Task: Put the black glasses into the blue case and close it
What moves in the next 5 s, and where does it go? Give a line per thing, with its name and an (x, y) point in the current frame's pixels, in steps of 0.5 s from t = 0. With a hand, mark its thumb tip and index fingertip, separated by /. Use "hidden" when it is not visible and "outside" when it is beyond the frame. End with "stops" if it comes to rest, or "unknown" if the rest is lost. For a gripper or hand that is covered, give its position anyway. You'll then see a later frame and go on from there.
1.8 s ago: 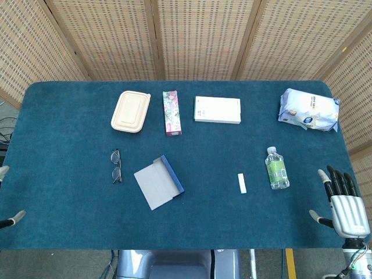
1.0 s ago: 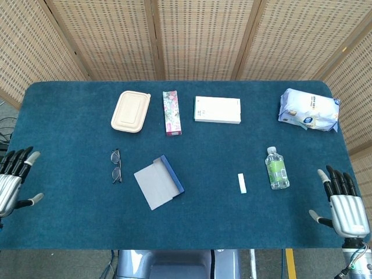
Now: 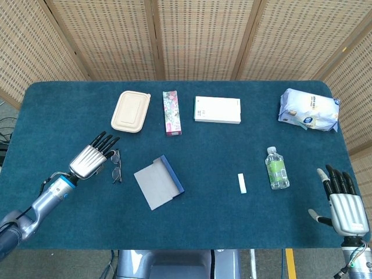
black glasses: (116, 166) (116, 166) (117, 166) (114, 169) (121, 172) (131, 177) (153, 182) (160, 180) (164, 182) (163, 185) (163, 185)
left robot hand: (103, 166)/(115, 153) (117, 167)/(128, 158) (118, 166)/(126, 160) (115, 166)/(120, 162) (121, 170)/(126, 166) (131, 174)/(136, 170) (153, 177)/(159, 172) (160, 175)/(166, 171) (164, 176)/(170, 172) (160, 179)/(182, 161) (156, 183)/(179, 161)

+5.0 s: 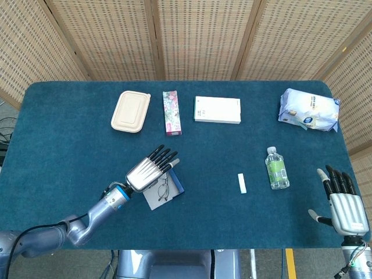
left robot hand: (156, 183)/(178, 160) (161, 192)/(182, 175) (161, 195)/(180, 178) (165, 192)/(183, 177) (168, 189)/(187, 174) (168, 187)/(189, 173) (153, 193)/(175, 175) (136, 197)/(154, 179) (136, 195)/(149, 180) (138, 193)/(150, 180) (140, 192)/(151, 180)

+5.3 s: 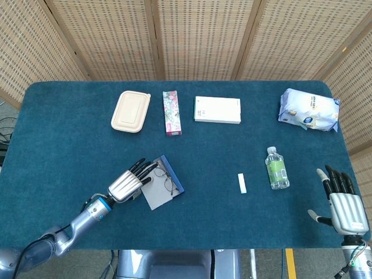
black glasses: (166, 178) (168, 177) (167, 177) (162, 178) (142, 185) (130, 192) hidden hidden hidden hidden hidden
blue glasses case: (159, 182) (162, 180) (163, 178) (159, 179) (141, 185) (130, 191) stops
left robot hand: (141, 191)/(151, 180) (143, 188)/(152, 178) (146, 185)/(155, 174) (145, 185)/(152, 176) (126, 191)/(134, 181) (118, 194)/(126, 185) (123, 193)/(132, 183) (125, 191)/(138, 175) (122, 192)/(141, 168) (118, 202)/(144, 175) (123, 200)/(149, 176)

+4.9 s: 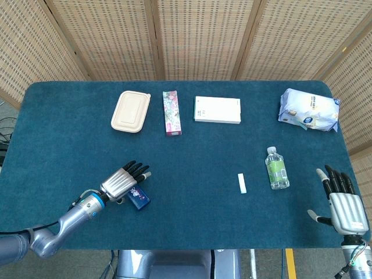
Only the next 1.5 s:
left robot hand: (123, 200)/(151, 173) (124, 200)/(142, 182) (113, 195)/(127, 174) (88, 185)/(97, 150)

